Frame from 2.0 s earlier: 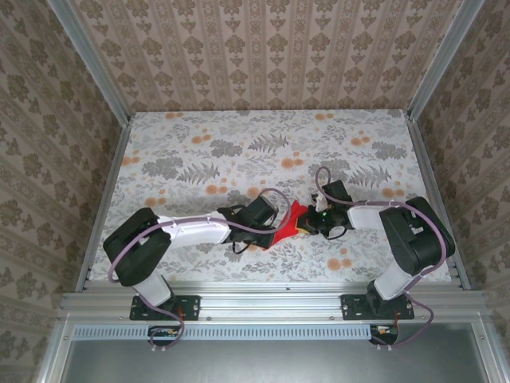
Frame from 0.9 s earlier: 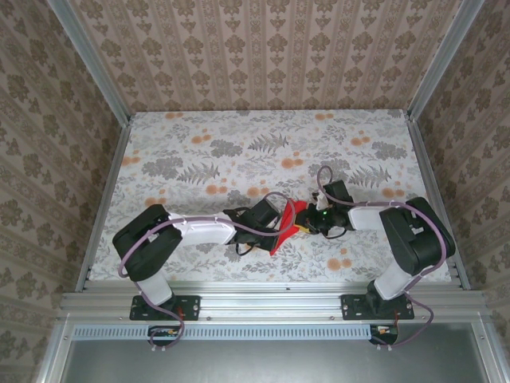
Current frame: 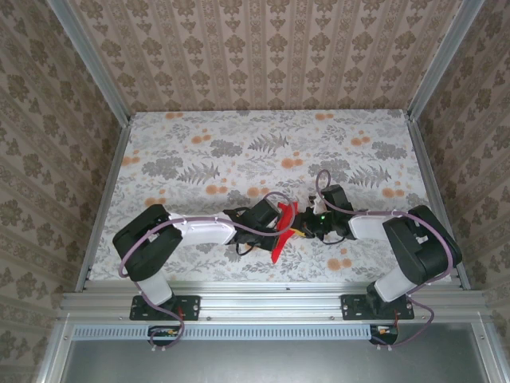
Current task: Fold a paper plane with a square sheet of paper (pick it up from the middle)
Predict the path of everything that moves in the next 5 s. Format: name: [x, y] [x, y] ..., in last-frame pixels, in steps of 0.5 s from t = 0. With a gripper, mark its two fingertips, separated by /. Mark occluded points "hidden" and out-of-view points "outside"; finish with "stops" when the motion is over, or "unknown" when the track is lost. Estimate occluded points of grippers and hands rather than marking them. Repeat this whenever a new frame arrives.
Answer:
red paper plane: [286, 226] [287, 225] [288, 225] [290, 226] [292, 227] [296, 229] stops
robot's left gripper: [272, 241]/[274, 241] [274, 237]/[279, 239] [273, 248]/[278, 250] [271, 252]/[275, 254] [271, 252]/[272, 253] [271, 251]/[272, 251] [271, 249]/[271, 249] [270, 248]/[270, 248] [267, 246]/[270, 248] stops
robot's right gripper: [288, 227]/[290, 229] [290, 228]/[291, 228] [291, 228]/[291, 229] [291, 228]/[292, 229] [291, 227]/[291, 227] [289, 228]/[295, 234] [288, 229]/[293, 234] [287, 233]/[288, 235] [288, 235]/[289, 235] [292, 236]/[292, 236] [294, 237]/[294, 237]

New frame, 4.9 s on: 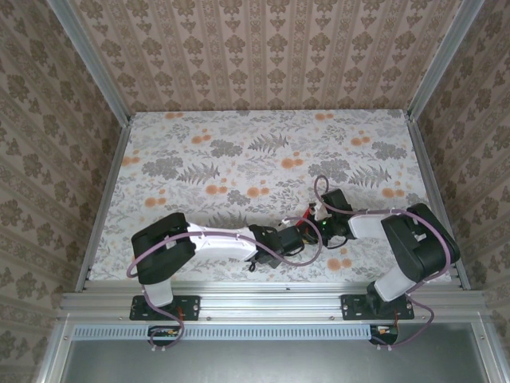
robot's left gripper: [269, 244]/[273, 248] [267, 248]/[273, 253] [266, 238]/[270, 240] [273, 243]/[274, 243] [276, 239]/[276, 239] [278, 242]/[279, 242] [281, 243]/[281, 243] [285, 243]/[286, 243] [287, 242]/[287, 242] stops
robot's right gripper: [294, 237]/[294, 237] [294, 237]/[294, 237] [294, 235]/[294, 236] [293, 234]/[293, 235] [293, 234]/[293, 235] [293, 234]/[294, 235] [293, 234]/[294, 235] [296, 232]/[299, 233] [307, 236]/[314, 240] [299, 230]/[299, 230] [297, 231]/[297, 231]

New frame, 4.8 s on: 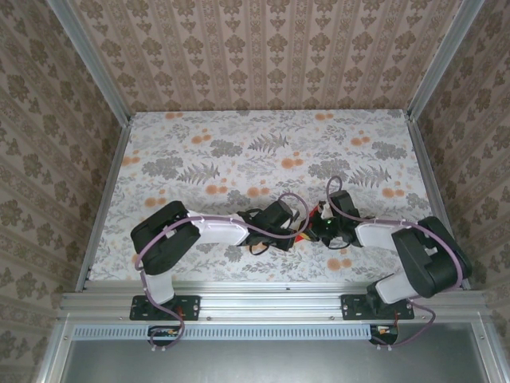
robot's left gripper: [290, 241]/[290, 241] [290, 241]/[290, 241] [286, 235]/[286, 235] [286, 241]/[286, 241] [286, 244]/[286, 244] [285, 246]/[285, 246] [280, 252]/[280, 252] [284, 242]/[284, 242] [295, 238]/[295, 238] stops
robot's right gripper: [297, 231]/[297, 231] [297, 231]/[298, 232] [298, 232]/[298, 232] [298, 232]/[298, 232] [298, 232]/[298, 232] [298, 232]/[298, 232] [298, 231]/[298, 232] [298, 231]/[298, 232] [297, 231]/[298, 232] [301, 231]/[302, 232] [313, 224]/[314, 225]

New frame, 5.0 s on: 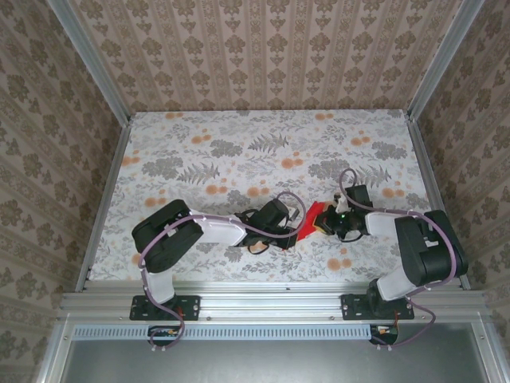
robot's left gripper: [293, 240]/[293, 240] [293, 240]/[293, 240] [293, 240]/[293, 240] [293, 240]/[293, 240] [291, 239]/[291, 239] [290, 239]/[290, 239] [287, 238]/[287, 238] [281, 240]/[281, 240] [280, 241]/[280, 241] [274, 242]/[279, 244] [281, 227]/[291, 233]
robot's right gripper: [314, 224]/[314, 225] [324, 215]/[324, 216] [297, 219]/[298, 220] [298, 223]/[299, 224] [305, 216]/[305, 217] [308, 210]/[308, 211] [310, 205]/[310, 205] [311, 201]/[312, 202] [324, 189]/[325, 190] [323, 184]/[328, 189] [320, 197]/[327, 204]

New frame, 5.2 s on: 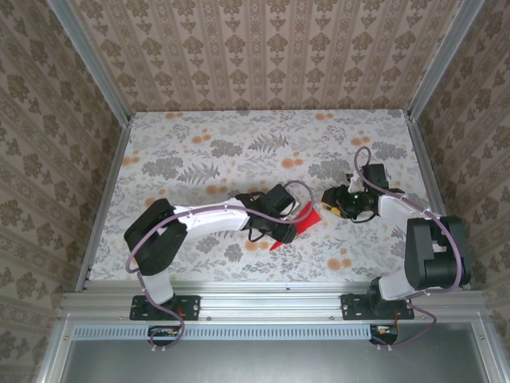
red paper plane: [300, 223] [297, 223] [292, 223] [292, 223] [291, 222] [290, 221] [291, 220] [290, 211] [289, 207] [287, 211] [282, 210]
robot's left gripper: [281, 230]/[290, 236] [280, 233]/[281, 233] [276, 233]/[276, 233] [277, 233]/[277, 233] [277, 234]/[277, 234] [278, 233]/[278, 233] [280, 230]/[280, 230] [277, 228]/[279, 228] [263, 222]/[270, 223] [251, 228]/[259, 228] [250, 229]/[258, 229]
robot's right gripper: [320, 201]/[327, 207] [318, 208]/[324, 215] [298, 222]/[306, 230] [289, 230]/[299, 238] [284, 226]/[293, 235] [283, 230]/[289, 236] [283, 231]/[285, 233] [285, 230]/[285, 231] [292, 219]/[293, 219] [291, 225]/[294, 224] [289, 225]/[292, 224]

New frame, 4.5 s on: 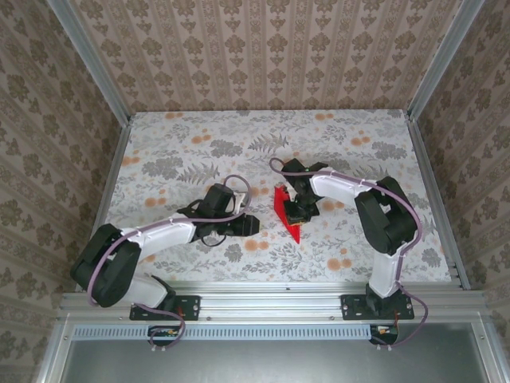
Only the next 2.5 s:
red paper plane: [287, 211] [282, 210] [277, 208] stops
robot's left gripper: [251, 227]/[259, 227] [250, 229]/[258, 229] [245, 221]/[256, 221] [241, 211]/[256, 212] [211, 188]/[237, 194] [161, 188]/[189, 186]
robot's right gripper: [291, 224]/[294, 224] [289, 225]/[292, 224] [282, 222]/[287, 221] [274, 212]/[286, 209] [297, 192]/[314, 190] [332, 177]/[357, 178]

